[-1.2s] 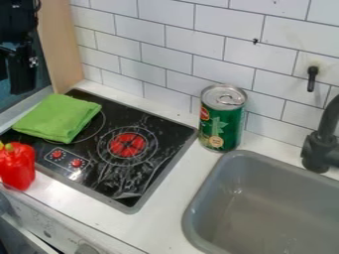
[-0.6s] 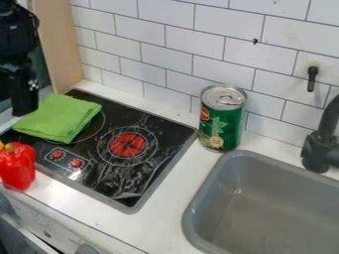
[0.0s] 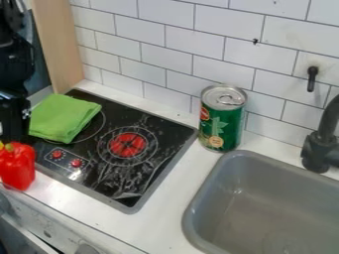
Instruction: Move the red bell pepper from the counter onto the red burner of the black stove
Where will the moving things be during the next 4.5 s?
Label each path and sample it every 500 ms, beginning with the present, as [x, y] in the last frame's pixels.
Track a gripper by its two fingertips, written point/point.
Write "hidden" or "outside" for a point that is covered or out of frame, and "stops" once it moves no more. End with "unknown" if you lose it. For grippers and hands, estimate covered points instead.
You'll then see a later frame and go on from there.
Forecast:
red bell pepper: [16, 165] [16, 165] [16, 165] [26, 153] [42, 131] [96, 123] [128, 119] stops
black robot gripper: [16, 142]/[0, 126] [21, 148]/[1, 134] [19, 152]/[6, 143] [25, 137]/[15, 131] [36, 110]/[28, 106] [93, 104]/[85, 100] [127, 102]/[119, 98] [128, 106]/[119, 100] [122, 102]/[108, 93] [103, 89]/[80, 72]

